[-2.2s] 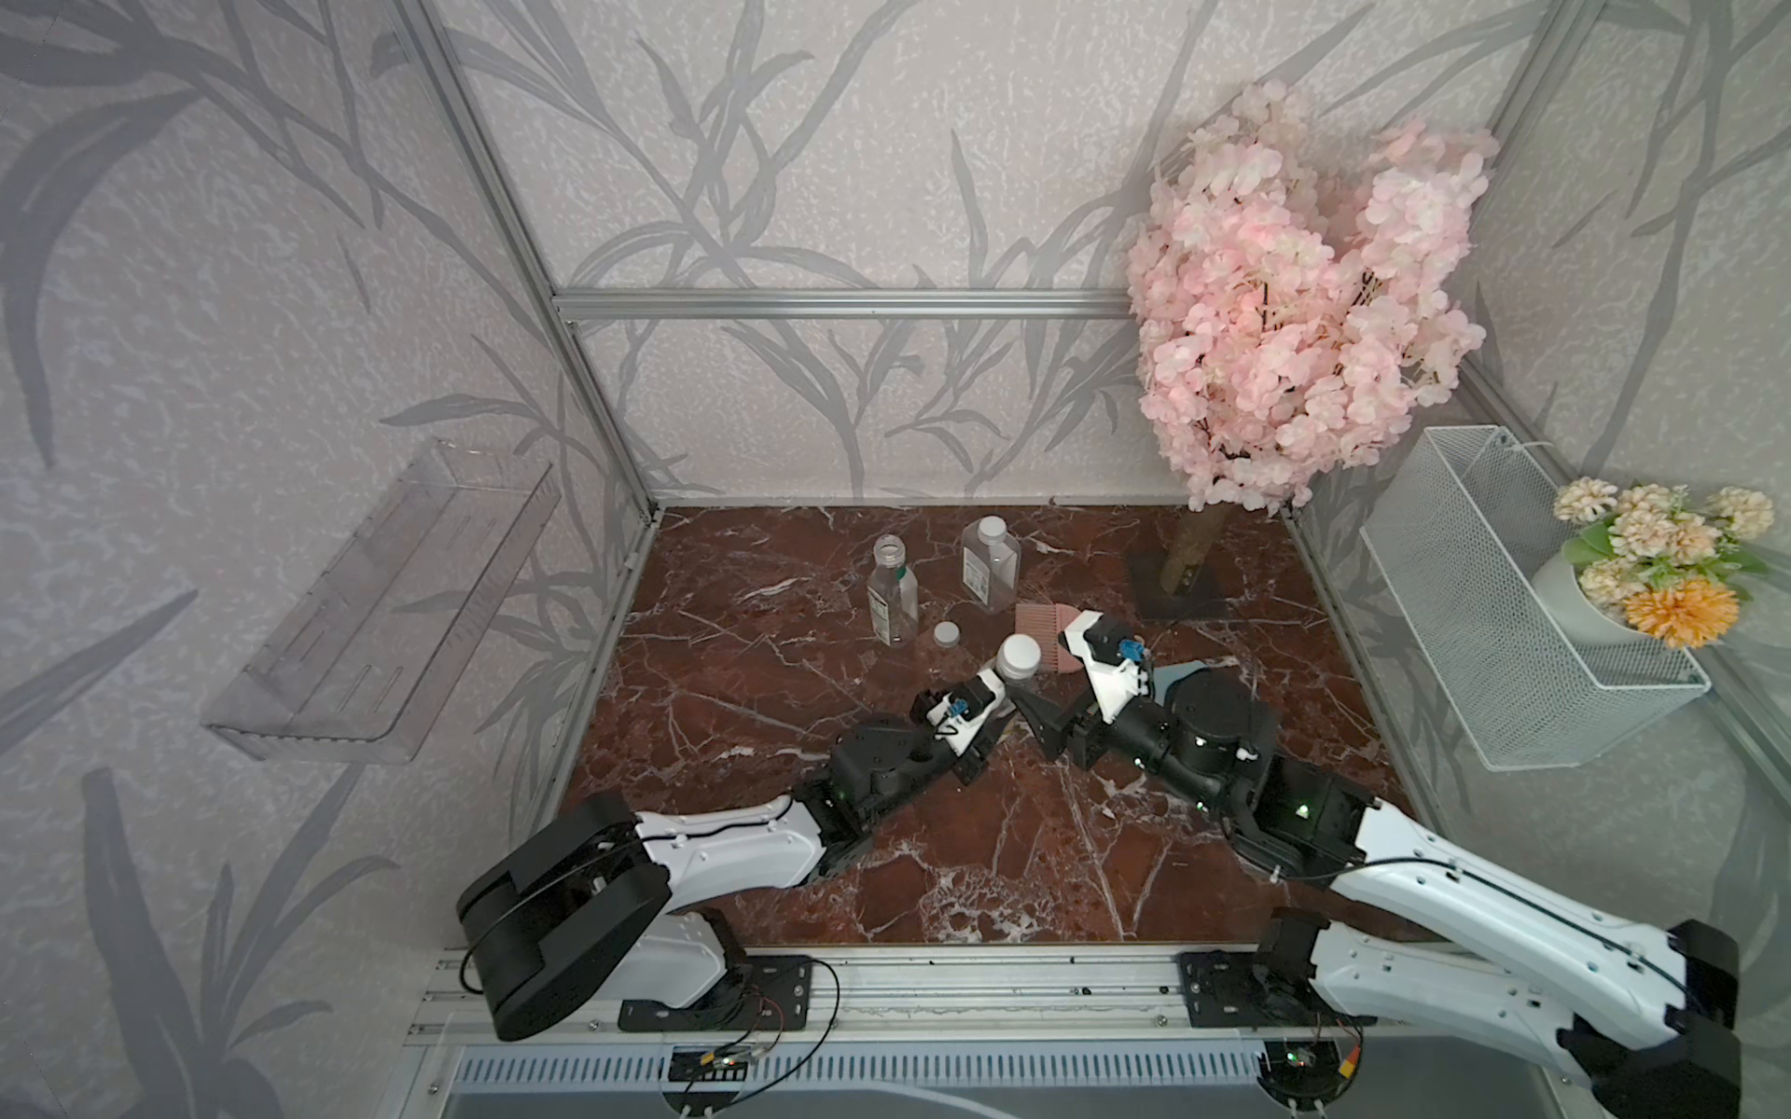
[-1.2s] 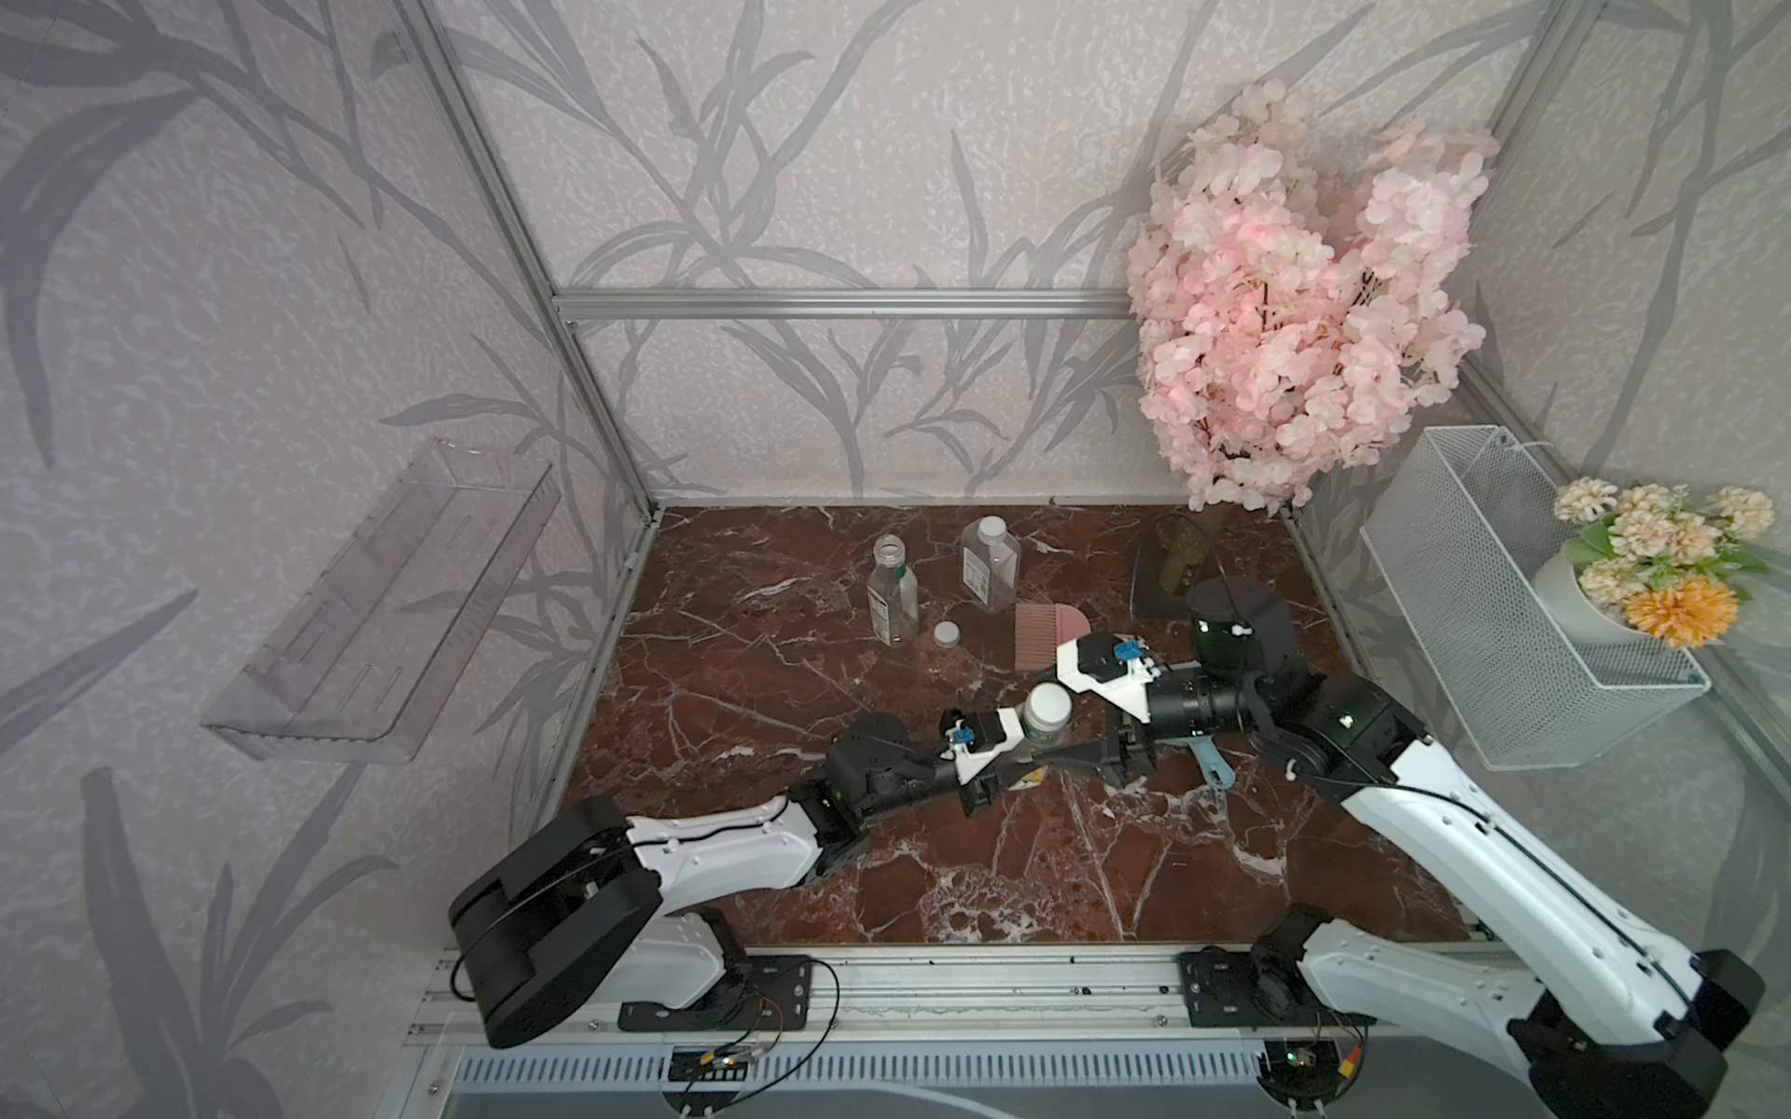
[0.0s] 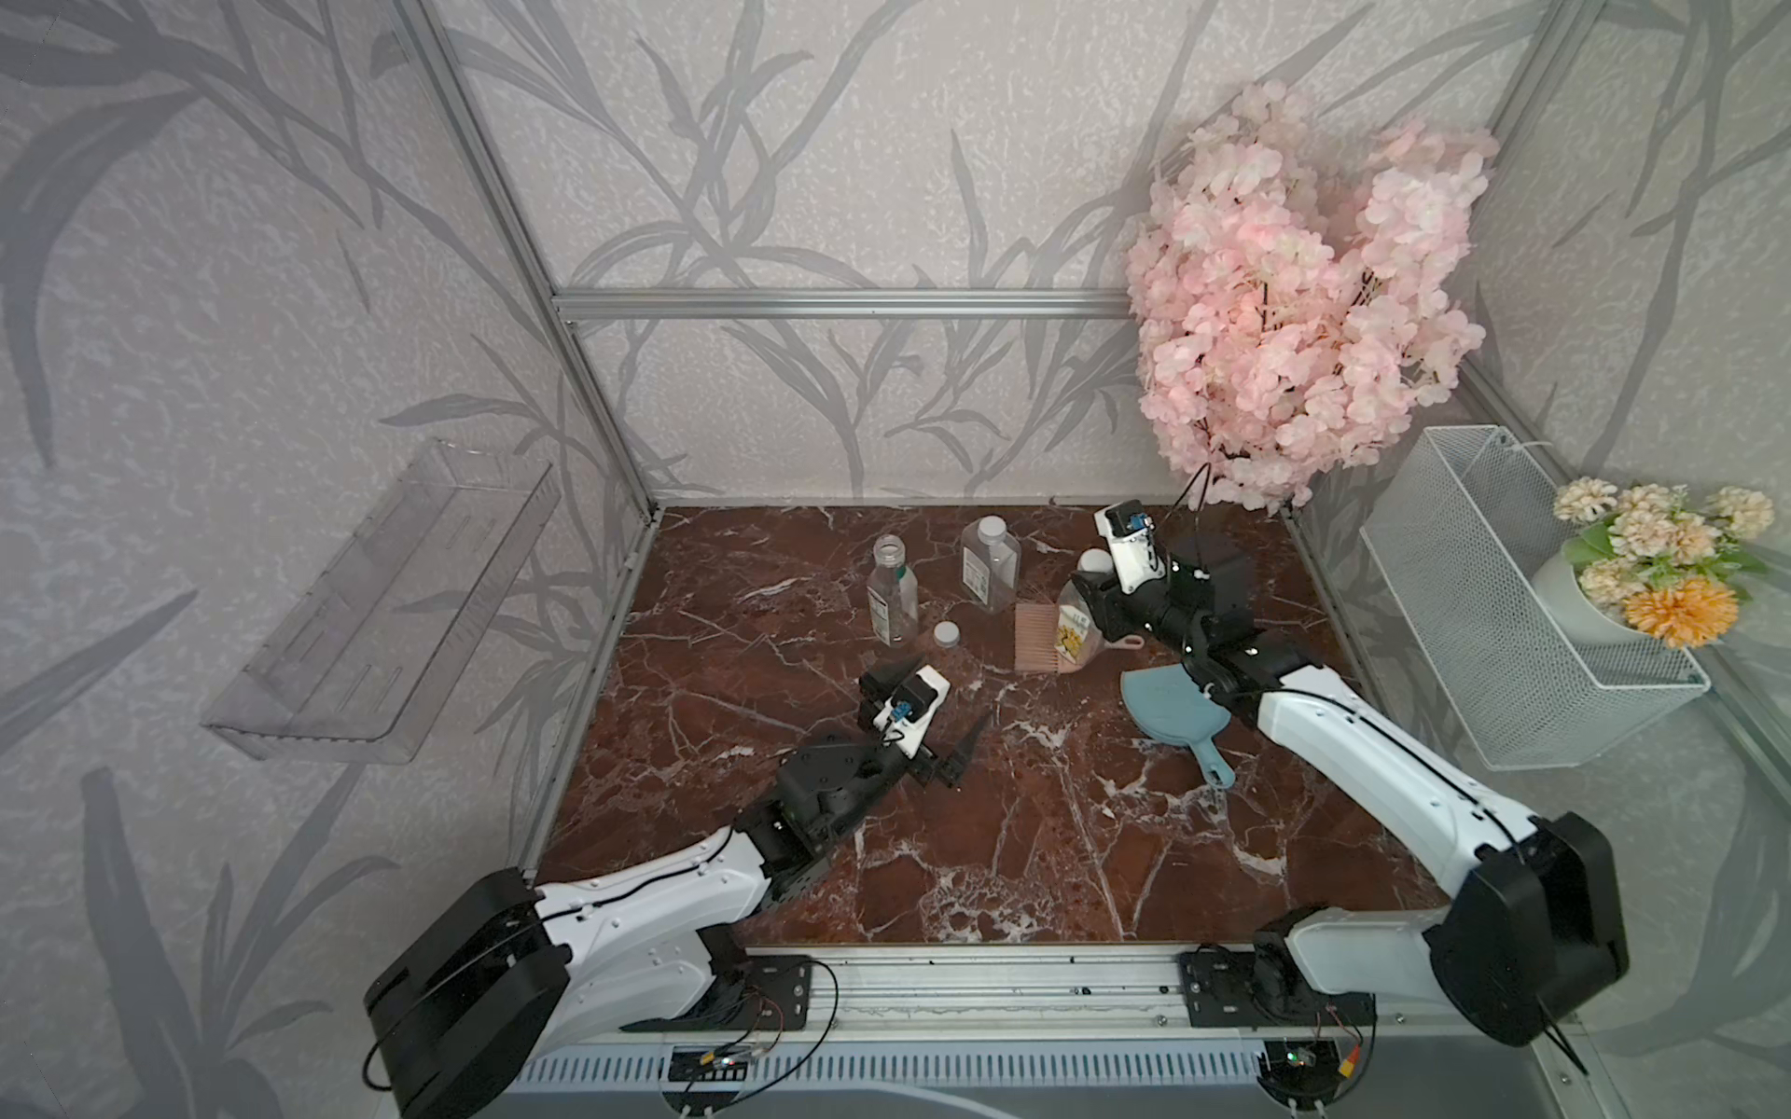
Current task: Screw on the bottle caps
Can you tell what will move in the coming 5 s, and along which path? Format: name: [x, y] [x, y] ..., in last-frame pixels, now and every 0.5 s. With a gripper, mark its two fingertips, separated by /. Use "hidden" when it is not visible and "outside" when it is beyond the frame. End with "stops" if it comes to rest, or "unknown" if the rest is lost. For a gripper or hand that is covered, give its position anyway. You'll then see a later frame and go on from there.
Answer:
capped bottle with yellow label: [1080, 613] [1058, 546] [1061, 548] [1063, 548] [1063, 548] hidden [1063, 548] stops
clear bottle with green label: [893, 593] [893, 593] [893, 593] [893, 593] [893, 593] [893, 593] [893, 593] [893, 593] [908, 605] [984, 672] [1021, 748]
left gripper: [926, 660]/[991, 716] [904, 655]/[977, 699] [904, 655]/[974, 699] [895, 652]/[966, 697] [854, 652]/[940, 680] [808, 654]/[898, 670] [782, 657]/[875, 668] [781, 658]/[874, 669] [796, 661]/[888, 675] [884, 674]/[950, 722] [989, 733]/[1020, 806]
right gripper: [1072, 579]/[1097, 568] [1047, 523]/[1080, 518] [1047, 523]/[1080, 518] [1047, 526]/[1083, 520] [1041, 523]/[1086, 515] [953, 549]/[996, 527] [874, 580]/[916, 548] [859, 574]/[903, 551] [888, 589]/[918, 571] [971, 662]/[997, 635] [1011, 742]/[1030, 703]

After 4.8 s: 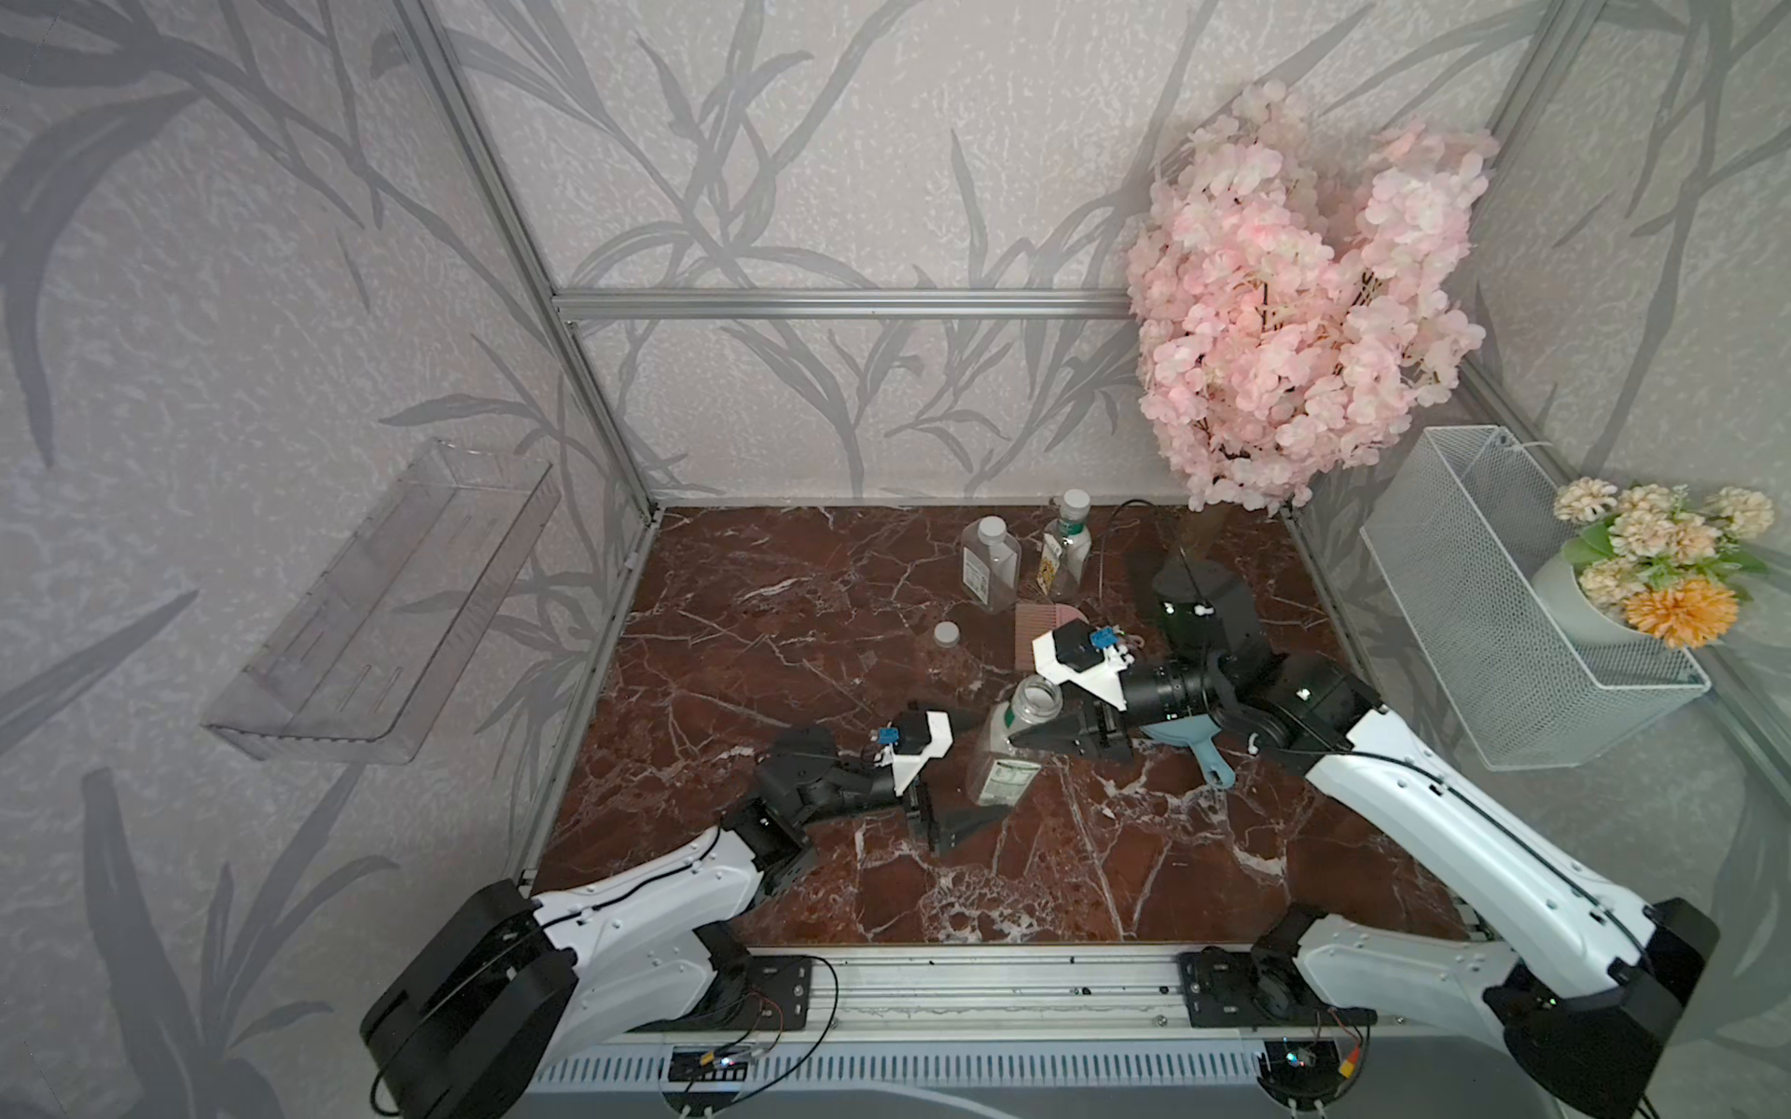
clear bottle with green label: [1019, 747] [1026, 749] [1000, 733] [887, 672] [865, 663] [865, 663] [865, 663] [869, 663] [873, 663] [944, 695] [1000, 719]
white bottle cap: [946, 632] [946, 632] [946, 632] [946, 632] hidden hidden hidden hidden hidden [1080, 655] [1075, 660]
left gripper: [979, 730]/[1013, 808] [1009, 740]/[1035, 801] [986, 727]/[1024, 769] [883, 674]/[927, 696] [858, 663]/[903, 683] [856, 663]/[901, 683] [856, 663]/[901, 683] [860, 663]/[905, 683] [865, 663]/[909, 683] [930, 696]/[968, 719] [986, 721]/[1020, 746]
right gripper: [1010, 739]/[1030, 702] [1013, 748]/[1030, 705] [1032, 730]/[1044, 657] [1004, 691]/[1030, 659] [939, 668]/[952, 641] [922, 651]/[945, 628] [928, 647]/[948, 629] [949, 655]/[966, 639] [971, 666]/[985, 649] [1043, 666]/[1062, 643] [1062, 680]/[1082, 653]

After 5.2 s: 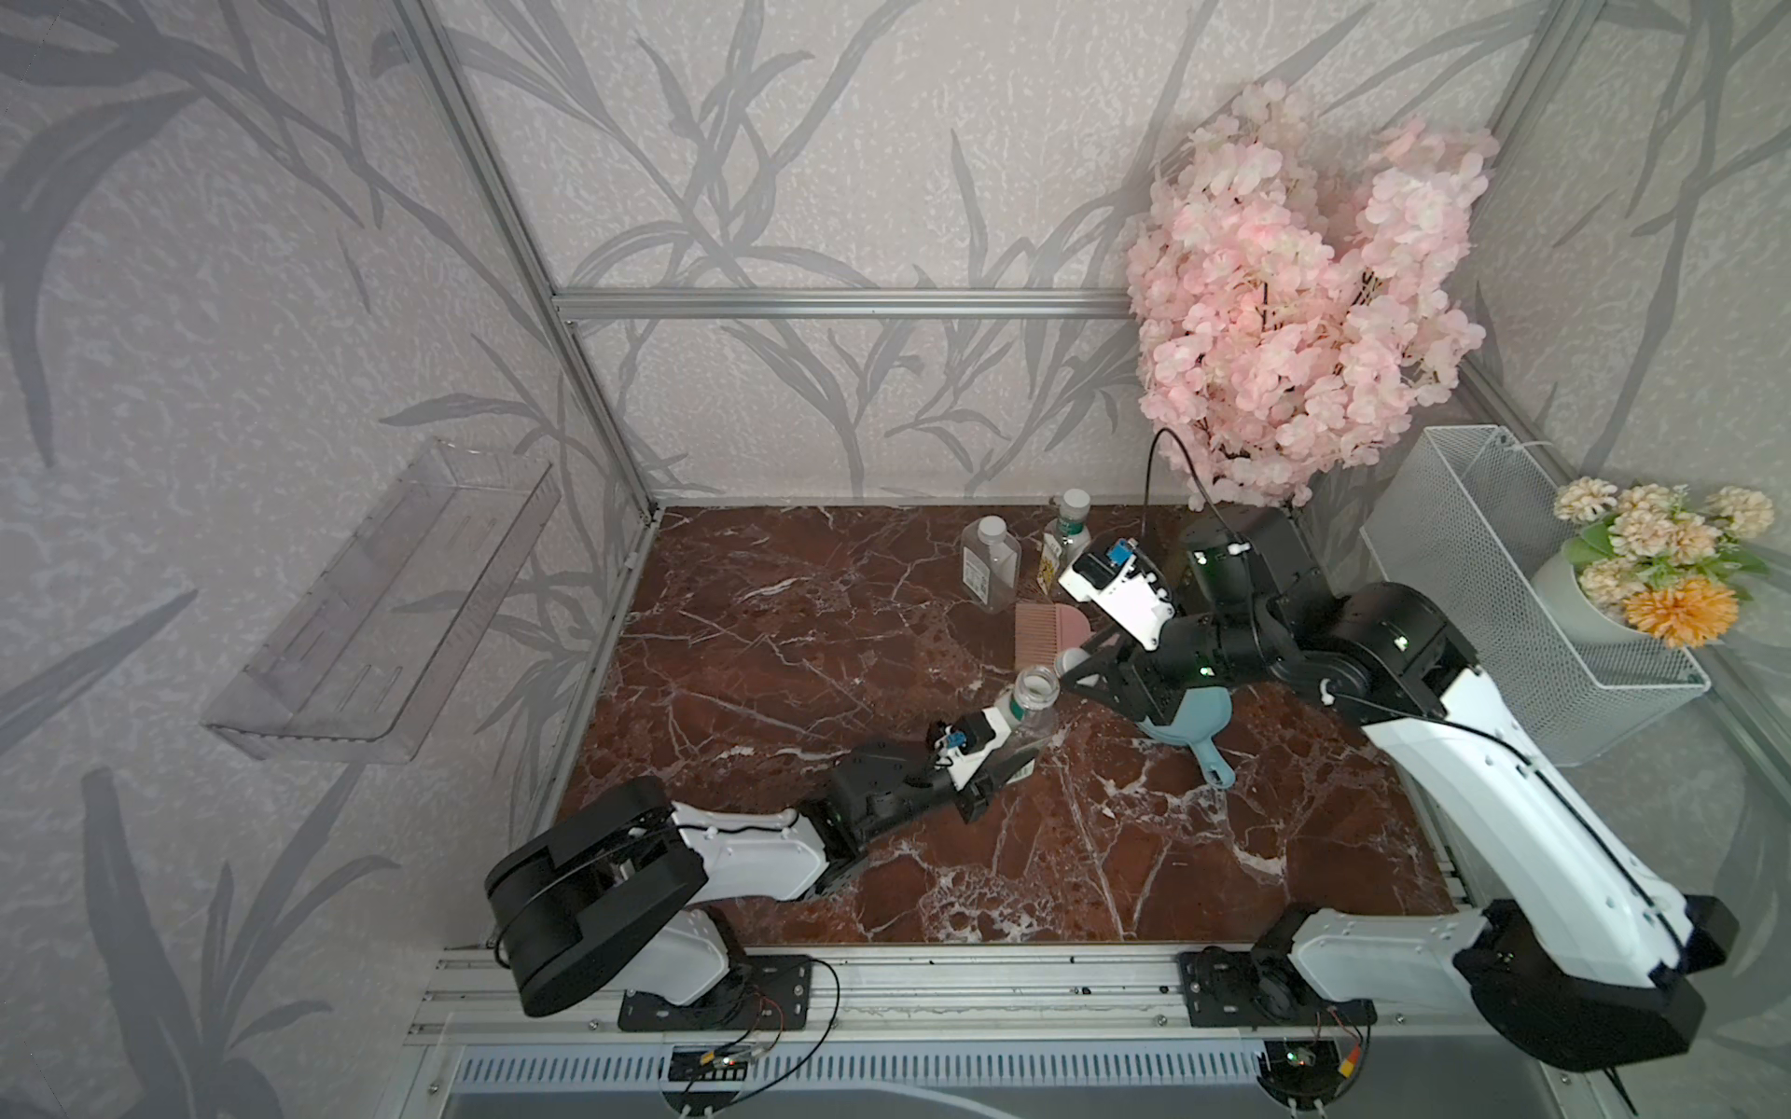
clear bottle with green label: [1016, 725] [1033, 733] [1033, 736] [1038, 744] stops
white bottle cap: [1072, 663] [1061, 685] [1061, 691] [1066, 702] stops
left gripper: [1002, 727]/[1035, 753] [1019, 739]/[1049, 764] [1019, 741]/[1052, 767] [1024, 750]/[1055, 778] [1027, 758]/[1058, 786] [1027, 757]/[1058, 785] [1028, 752]/[1060, 779] stops
right gripper: [1061, 683]/[1080, 655] [1052, 705]/[1075, 674] [1052, 711]/[1075, 680] [1058, 725]/[1080, 691] [1063, 736]/[1080, 702] [1061, 735]/[1079, 701] [1058, 735]/[1077, 693] [1061, 720]/[1083, 658] [1053, 680]/[1079, 611] [1032, 667]/[1060, 600] [1030, 677]/[1058, 610]

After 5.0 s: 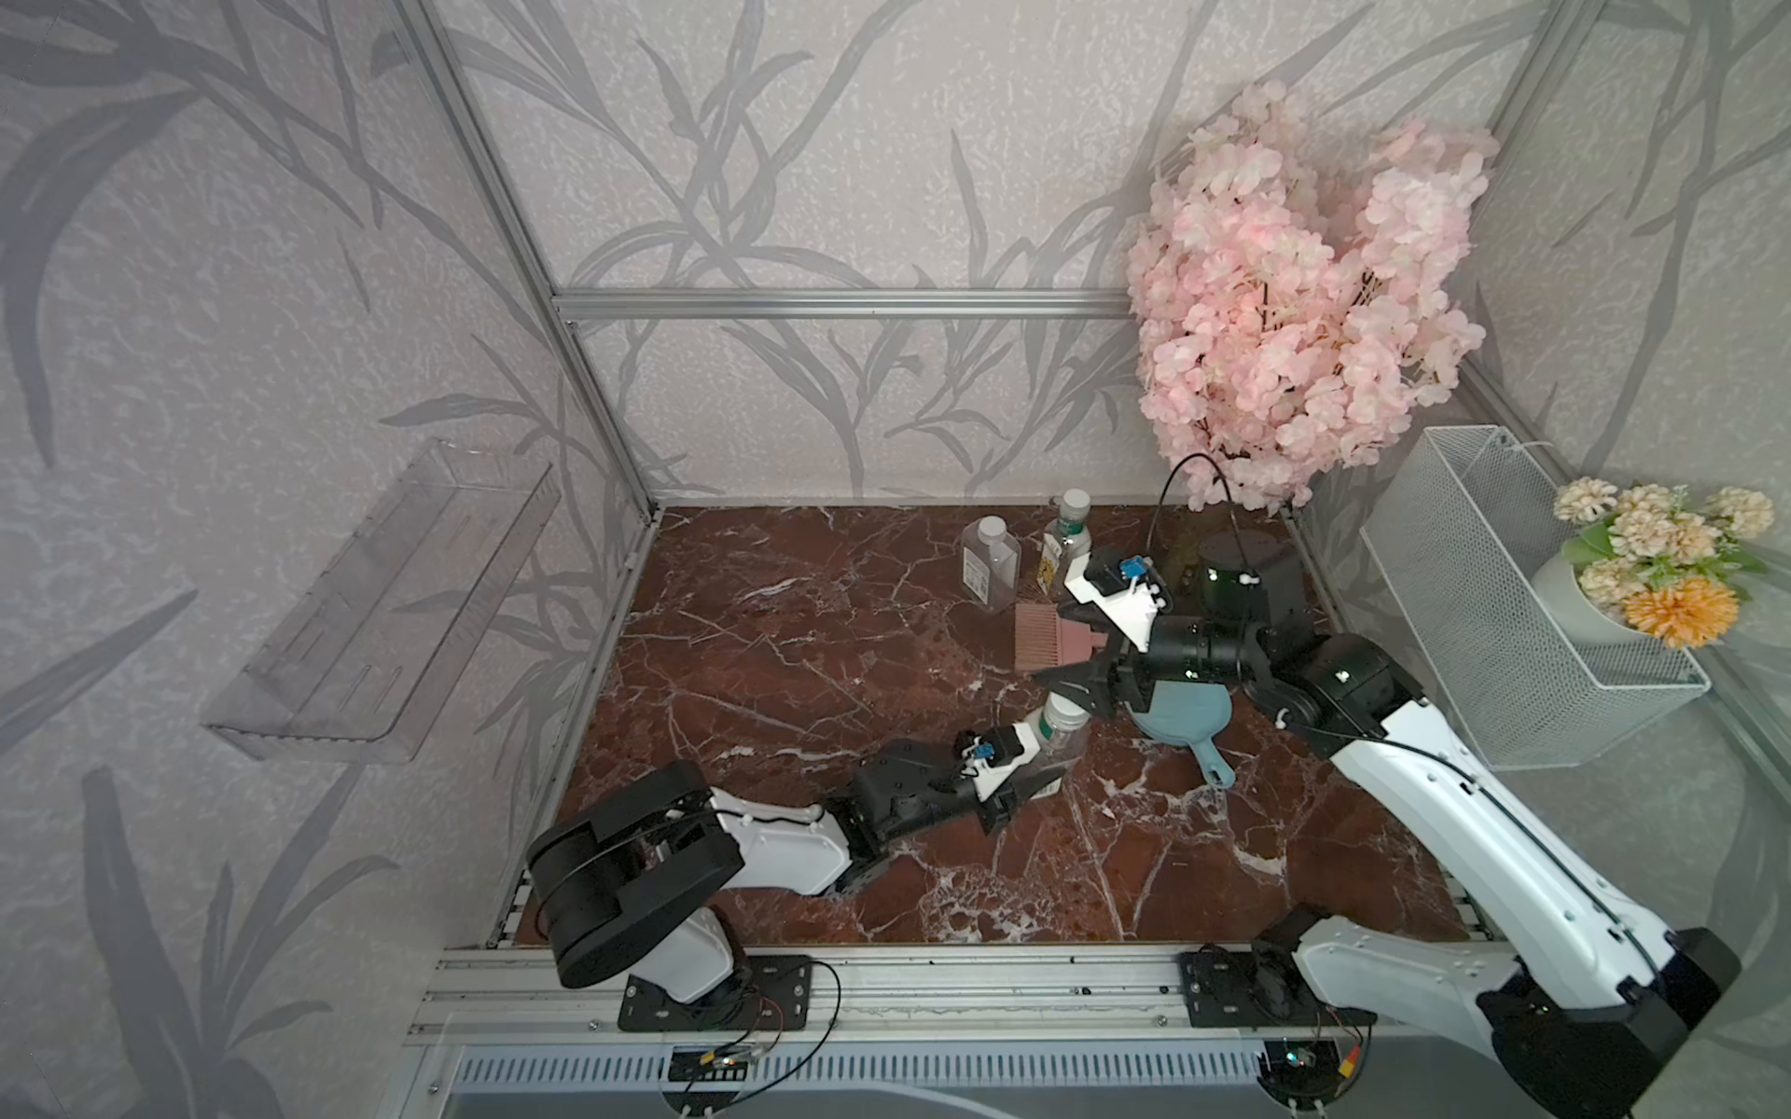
clear bottle with green label: [1047, 744] [1049, 747] [1049, 747] [1043, 742] [1036, 738] [1030, 733] [1016, 716] [1001, 697] [987, 678] [1000, 685] [1018, 712]
white bottle cap: [1066, 708] [1069, 713] [1069, 713] [1062, 705] [1054, 697] [1047, 688] [1034, 671] [1019, 652] [1001, 631] [1014, 641] [1030, 669]
left gripper: [1033, 744]/[1066, 769] [1035, 747]/[1069, 772] [1035, 747]/[1069, 772] [1031, 742]/[1064, 768] [1026, 738]/[1060, 765] [1021, 733]/[1055, 761] [1003, 717]/[1038, 742] [983, 700]/[1020, 722] [967, 683]/[1006, 700] [979, 690]/[1015, 711] [1004, 712]/[1040, 739]
right gripper: [1030, 677]/[1058, 610] [1038, 685]/[1061, 615] [1041, 685]/[1061, 618] [1043, 695]/[1055, 632] [1045, 704]/[1049, 646] [1047, 713]/[1044, 660] [1030, 693]/[1039, 649] [1010, 671]/[1032, 636] [986, 655]/[1024, 622] [1000, 691]/[1050, 633] [1049, 706]/[1065, 623]

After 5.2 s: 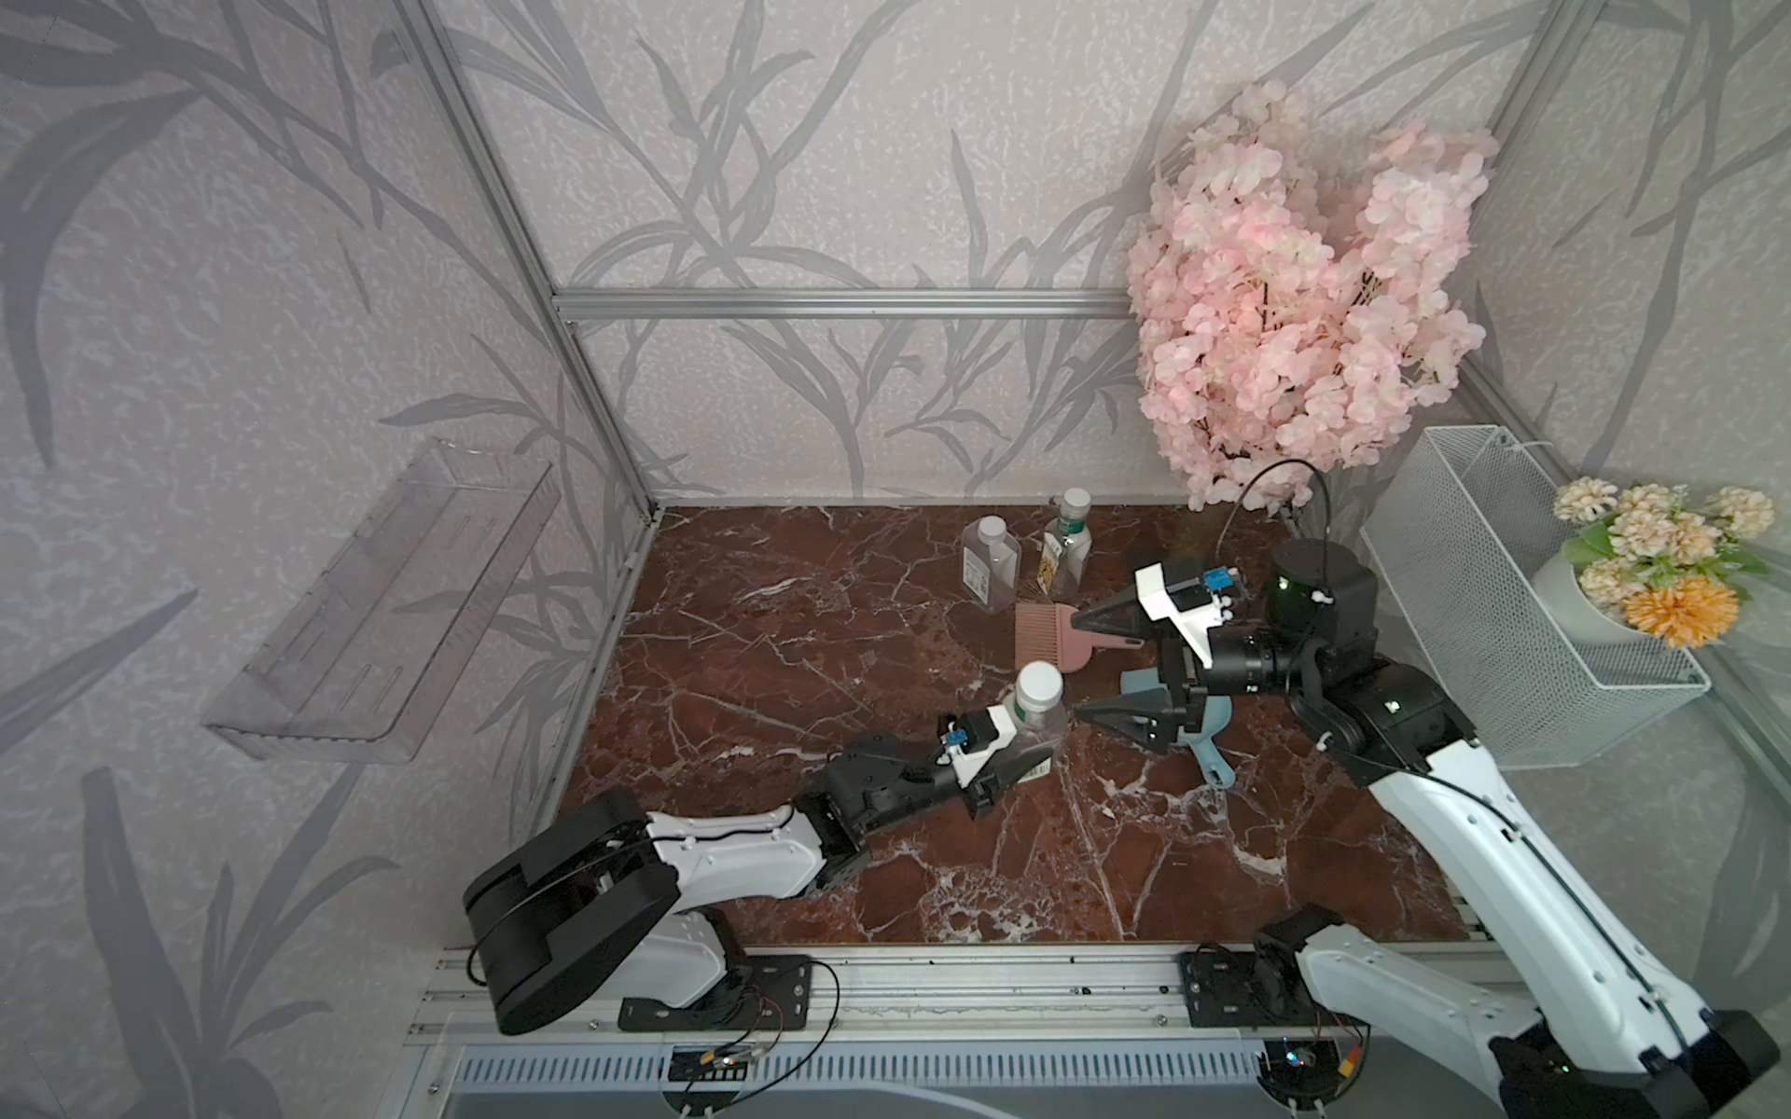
clear bottle with green label: [1027, 725] [1034, 734] [1034, 733] [1028, 724] [1008, 699] [992, 681] [989, 673] [1004, 685] [1033, 723] stops
white bottle cap: [1038, 683] [1048, 694] [1049, 694] [1046, 685] [1031, 660] [1016, 641] [1007, 629] [1014, 640] [1047, 681] stops
left gripper: [1016, 722]/[1052, 753] [1023, 733]/[1059, 764] [1022, 733]/[1058, 764] [1013, 725]/[1049, 754] [988, 703]/[1025, 726] [970, 686]/[1010, 705] [968, 675]/[1012, 694] [987, 685]/[1029, 708] [1021, 723]/[1058, 750] stops
right gripper: [1072, 713]/[1072, 618] [1050, 721]/[1039, 647] [1044, 721]/[1037, 663] [1039, 709]/[1041, 663] [1017, 677]/[1038, 640] [996, 652]/[1033, 627] [1013, 675]/[1064, 636] [1044, 711]/[1088, 637] [1064, 723]/[1062, 625] [1048, 725]/[1035, 653] [1045, 712]/[1037, 659]

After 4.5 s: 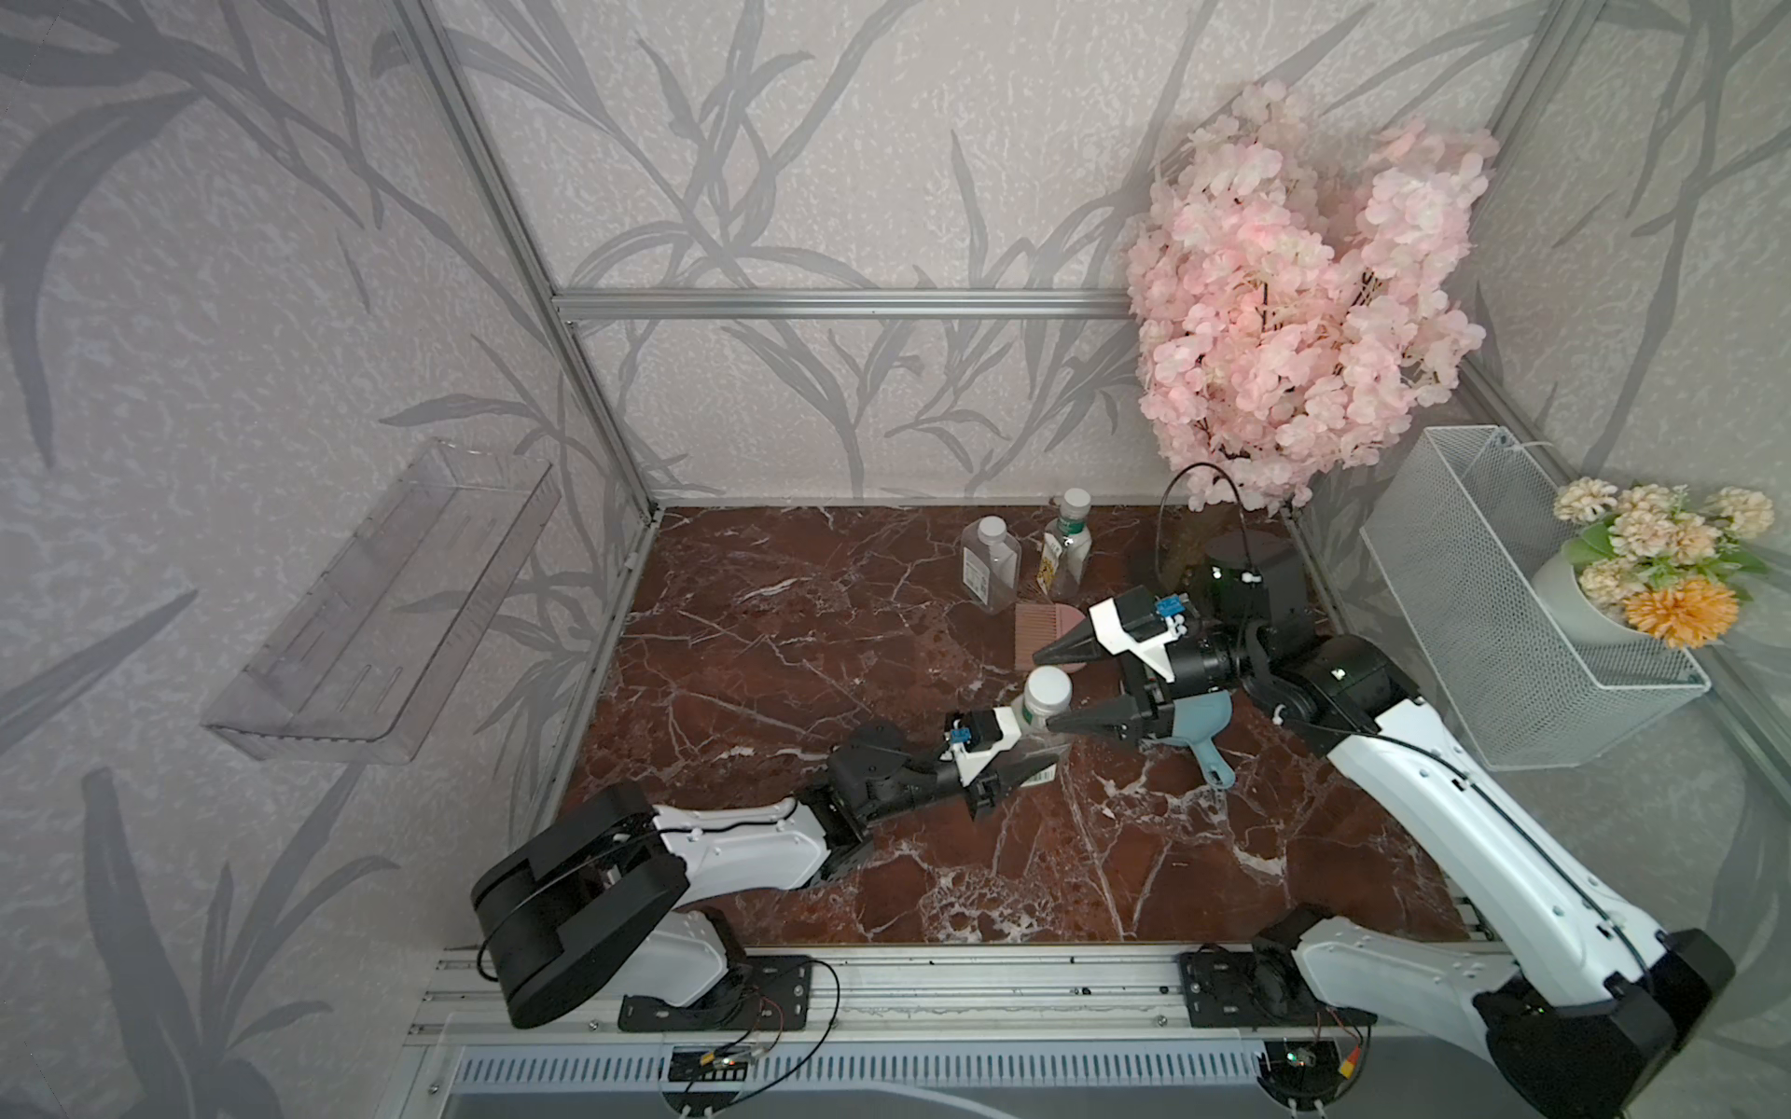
clear bottle with green label: [1033, 727] [1030, 725] [1012, 705] [990, 682] [989, 680] [999, 700] [1010, 721] [1019, 739] [1019, 739] [1009, 727] [1003, 720]
white bottle cap: [1047, 685] [1047, 683] [1029, 662] [1008, 638] [1011, 641] [1020, 661] [1028, 682] [1035, 699] [1035, 699] [1024, 690] [1017, 684]
left gripper: [1021, 727]/[1058, 755] [1017, 725]/[1053, 753] [995, 707]/[1034, 731] [971, 685]/[1012, 704] [970, 682]/[1009, 702] [984, 702]/[1021, 726] [998, 722]/[1033, 749] [1010, 738]/[1044, 769] [1010, 736]/[1044, 767] [999, 727]/[1035, 755] [992, 720]/[1028, 748]
right gripper: [1047, 725]/[1035, 655] [1044, 711]/[1038, 659] [1018, 682]/[1032, 642] [988, 651]/[1025, 621] [990, 650]/[1027, 626] [1004, 678]/[1024, 642] [1018, 706]/[1021, 658] [1030, 729]/[1019, 672] [1027, 722]/[1021, 674] [1013, 713]/[1019, 665] [1016, 708]/[1026, 642]

